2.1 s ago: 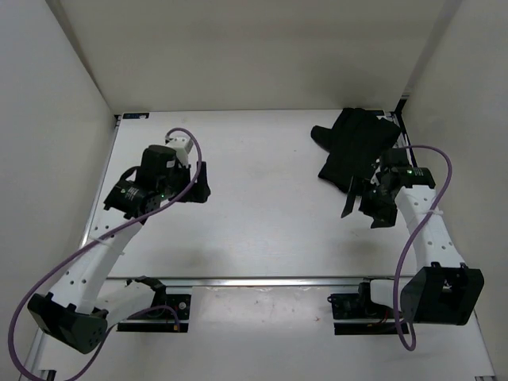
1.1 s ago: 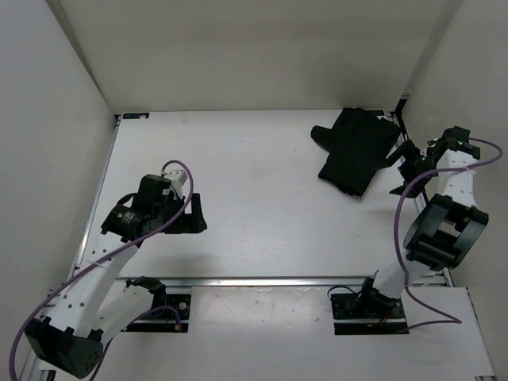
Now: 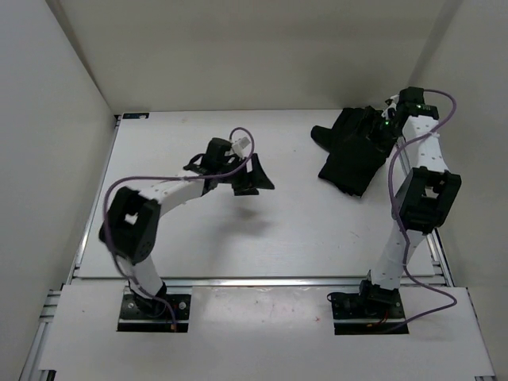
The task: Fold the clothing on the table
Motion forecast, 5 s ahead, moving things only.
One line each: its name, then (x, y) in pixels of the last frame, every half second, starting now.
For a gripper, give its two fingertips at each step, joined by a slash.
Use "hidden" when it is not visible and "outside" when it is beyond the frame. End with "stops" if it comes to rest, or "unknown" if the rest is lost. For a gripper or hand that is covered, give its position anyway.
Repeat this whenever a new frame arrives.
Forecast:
black pleated skirt: (355, 148) (355, 148) (355, 148) (355, 148) (351, 147) (317, 135) (316, 145) (313, 132) (306, 140) (305, 137) (301, 138)
robot's left gripper: (258, 192)/(273, 187) (314, 159)/(328, 153) (306, 170)/(324, 167) (325, 174)/(339, 171) (327, 172)/(327, 172) (329, 108)/(329, 108) (341, 107)/(341, 107) (331, 84)/(331, 84) (331, 93)/(331, 93) (316, 89)/(316, 89) (312, 88)/(312, 88)
robot's right gripper: (345, 141)/(364, 155) (362, 139)/(379, 156) (361, 150)/(377, 168) (360, 164)/(376, 182) (357, 171)/(371, 191) (351, 166)/(357, 186) (329, 191)/(323, 211) (337, 208)/(328, 227) (345, 192)/(332, 211) (361, 184)/(344, 200) (346, 181)/(330, 199)

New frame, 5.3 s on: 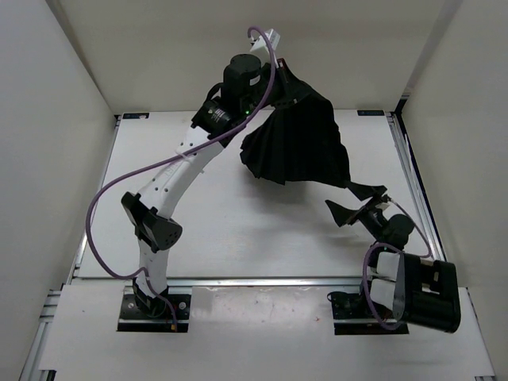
black pleated skirt: (298, 139) (295, 139) (288, 139) (281, 137) (281, 137) (282, 137) (282, 138) (282, 138) (283, 139) (273, 145) (267, 148)
robot's left gripper: (310, 88)/(310, 88) (309, 86)/(309, 86) (296, 87)/(296, 87) (291, 84)/(291, 84) (291, 85)/(291, 85) (289, 85)/(289, 85) (291, 87)/(291, 87) (294, 88)/(294, 88) (294, 88)/(294, 88) (277, 96)/(277, 96) (242, 101)/(242, 101)
robot's right gripper: (344, 179)/(328, 198) (334, 191)/(334, 191) (341, 156)/(336, 169) (328, 171)/(336, 184) (329, 178)/(340, 188) (330, 177)/(340, 188) (325, 185)/(335, 195) (325, 183)/(335, 193) (327, 182)/(331, 185) (334, 162)/(334, 162) (342, 123)/(342, 123)

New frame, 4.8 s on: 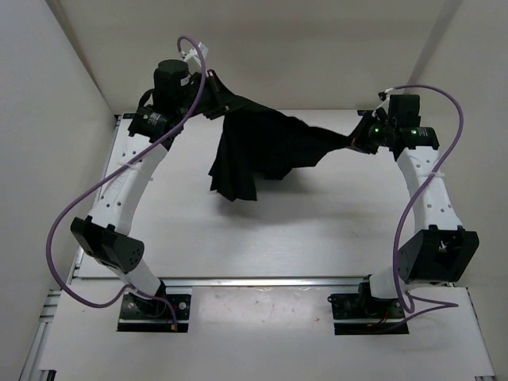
black pleated skirt: (266, 148) (268, 147) (276, 150) (280, 142) (270, 125) (258, 150) (244, 185) (237, 203) stops
robot's left gripper: (245, 102)/(245, 102) (240, 104)/(240, 104) (232, 115)/(232, 115) (245, 84)/(245, 84) (234, 89)/(234, 89) (218, 163)/(218, 163) (204, 194)/(205, 184) (192, 214)/(210, 205) (184, 259)/(204, 252) (187, 263)/(203, 252) (191, 256)/(205, 243)
robot's right gripper: (341, 144)/(341, 144) (347, 112)/(347, 112) (352, 103)/(352, 103) (338, 93)/(338, 93) (328, 75)/(328, 75) (320, 156)/(324, 158) (344, 183)/(362, 196) (312, 196)/(329, 206) (302, 215)/(316, 223) (294, 220)/(306, 228) (291, 232)/(303, 240)

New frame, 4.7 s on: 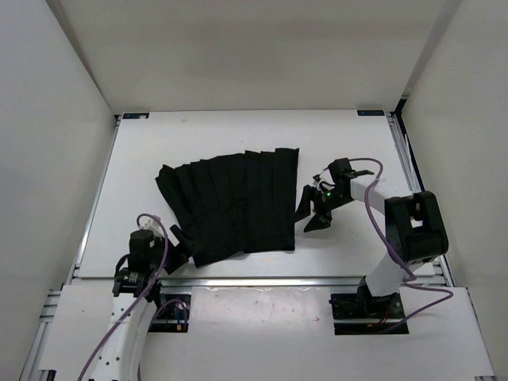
black pleated skirt: (237, 203) (236, 203) (236, 202) (241, 206) (253, 217) (255, 203) (255, 191) (253, 188) (256, 218) (255, 212) (254, 206)
robot's left gripper: (187, 258)/(202, 245) (193, 254)/(206, 242) (200, 246)/(202, 245) (204, 244)/(204, 244) (211, 260)/(211, 260) (211, 233)/(211, 232) (210, 208)/(210, 207) (207, 201)/(207, 200) (207, 239)/(207, 239) (208, 237)/(208, 237) (208, 225)/(208, 224)
robot's right gripper: (291, 222)/(303, 230) (286, 239)/(297, 246) (283, 240)/(287, 244) (295, 246)/(295, 246) (310, 243)/(310, 243) (316, 212)/(316, 212) (315, 182)/(315, 182) (312, 181)/(312, 181) (319, 238)/(319, 238) (322, 218)/(322, 218) (314, 200)/(314, 200)

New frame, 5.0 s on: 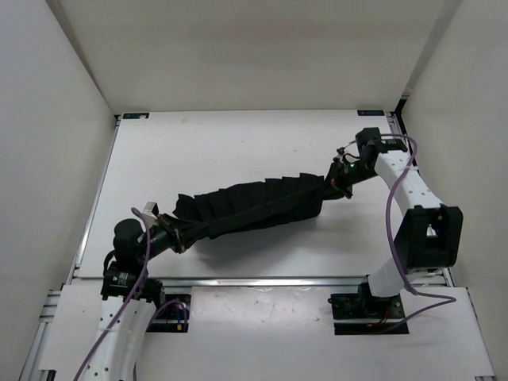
black pleated skirt: (254, 206) (244, 195) (235, 183) (242, 195) (249, 207) (250, 210) (266, 196) (276, 179) (284, 173) stops
robot's left gripper: (208, 225)/(208, 224) (206, 209)/(206, 208) (204, 206)/(204, 205) (203, 226)/(203, 225) (204, 235)/(204, 234) (205, 236)/(205, 236) (205, 235)/(205, 235) (210, 225)/(210, 225) (213, 225)/(213, 225) (231, 207)/(250, 198) (228, 146)/(253, 159)
robot's right gripper: (314, 199)/(314, 199) (303, 172)/(303, 172) (293, 161)/(293, 161) (307, 195)/(307, 195) (319, 215)/(319, 215) (318, 208)/(318, 208) (316, 163)/(316, 163) (302, 160)/(302, 160) (350, 135)/(365, 148) (336, 150)/(353, 163) (344, 151)/(362, 164)

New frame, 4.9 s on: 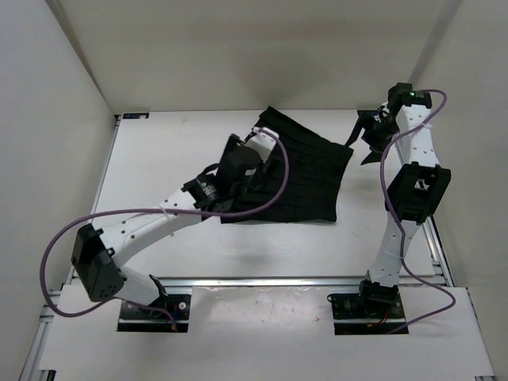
black pleated skirt: (286, 173) (286, 173) (286, 173) (285, 172) (285, 172) (268, 174) (249, 177) (240, 179) stops
robot's left gripper: (238, 153)/(263, 166) (246, 146)/(263, 147) (274, 222)/(293, 212) (272, 229)/(292, 217) (269, 216)/(273, 214) (219, 207)/(219, 207) (205, 217)/(226, 205) (193, 232)/(213, 220) (199, 233)/(218, 223) (203, 233)/(221, 224) (215, 229)/(226, 221)
robot's right gripper: (343, 150)/(361, 164) (343, 152)/(364, 160) (352, 146)/(375, 153) (356, 149)/(379, 158) (355, 148)/(377, 158) (357, 148)/(379, 158) (343, 165)/(365, 176) (301, 171)/(318, 182) (293, 209)/(310, 217) (296, 208)/(313, 217) (295, 202)/(310, 211)

